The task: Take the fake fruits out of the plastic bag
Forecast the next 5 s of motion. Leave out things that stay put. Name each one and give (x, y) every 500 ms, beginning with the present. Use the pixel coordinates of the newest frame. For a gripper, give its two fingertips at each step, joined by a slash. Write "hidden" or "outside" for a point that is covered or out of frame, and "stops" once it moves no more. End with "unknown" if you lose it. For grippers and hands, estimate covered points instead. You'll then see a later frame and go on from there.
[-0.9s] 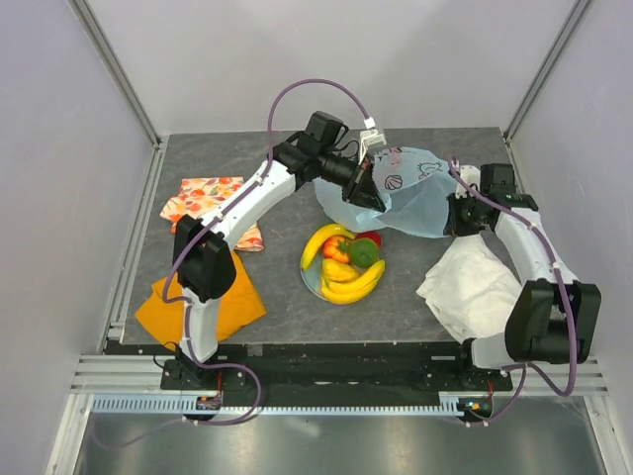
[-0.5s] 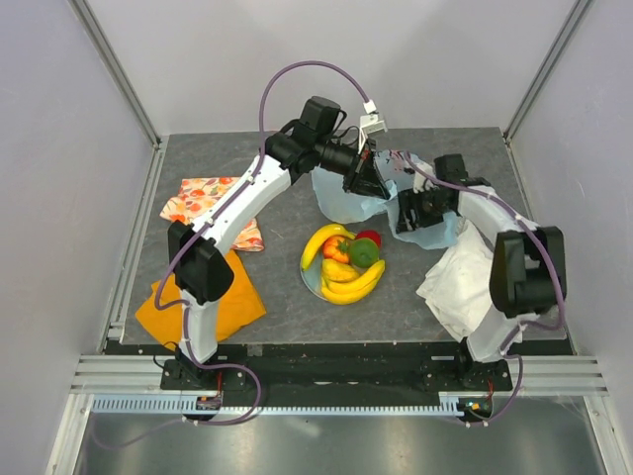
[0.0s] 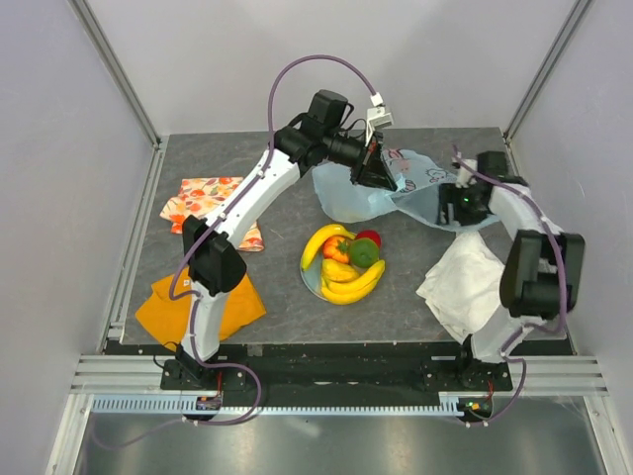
light blue printed plastic bag: (399, 190) (423, 210) (430, 207) (430, 200) (428, 194) (444, 161) (460, 144) (465, 155) (469, 158) stops
fake orange fruit: hidden (436, 218) (435, 219) (429, 210) (434, 198) (445, 185) (414, 210) (346, 243) (342, 255) (343, 263) (344, 270)
robot's left gripper: (397, 189)/(397, 189) (397, 215)/(397, 215) (401, 219)/(401, 219) (401, 221)/(401, 221) (401, 220)/(401, 220) (392, 161)/(398, 174) (354, 150)/(365, 162) (294, 153)/(309, 166) (271, 157)/(288, 171) (271, 160)/(288, 173) (271, 163)/(287, 176)
robot's right gripper: (435, 224)/(458, 223) (454, 249)/(483, 240) (433, 224)/(460, 217) (410, 219)/(435, 209) (416, 203)/(438, 192) (431, 176)/(457, 159) (398, 219)/(414, 200) (345, 264)/(342, 233) (348, 268)/(339, 240) (351, 273)/(338, 247) (354, 278)/(339, 248)

